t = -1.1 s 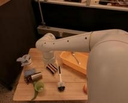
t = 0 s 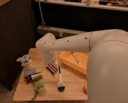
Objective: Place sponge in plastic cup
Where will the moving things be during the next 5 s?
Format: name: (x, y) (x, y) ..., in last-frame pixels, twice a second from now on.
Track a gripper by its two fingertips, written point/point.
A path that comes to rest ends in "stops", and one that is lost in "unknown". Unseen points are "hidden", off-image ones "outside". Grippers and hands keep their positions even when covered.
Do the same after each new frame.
robot's right gripper: (45, 67)/(57, 66) (45, 67)/(57, 66) (45, 67)/(57, 66) (42, 65)/(54, 61) (38, 65)/(46, 58) (39, 67)/(45, 57) (41, 68)/(43, 56) (39, 65)/(38, 54) (38, 64)/(33, 54) (38, 68)/(33, 59) (36, 71)/(31, 62)

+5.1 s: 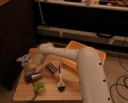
blue sponge: (30, 73) (30, 73) (29, 73) (29, 73) (31, 71) (35, 69) (39, 76) (37, 81) (36, 87) (36, 87) (36, 85)
robot's right gripper: (35, 72)/(31, 63) (34, 73)/(30, 65) (34, 75)/(29, 66) (32, 72)/(30, 69) (32, 69)/(32, 68) (38, 64)/(38, 63) (42, 71)/(42, 70) (41, 80)/(41, 79) (39, 82)/(39, 81) (40, 85)/(38, 79) (42, 88)/(38, 74)

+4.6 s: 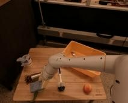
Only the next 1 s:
robot's right gripper: (40, 86)/(38, 78) (42, 88)/(38, 74) (44, 88)/(40, 74)

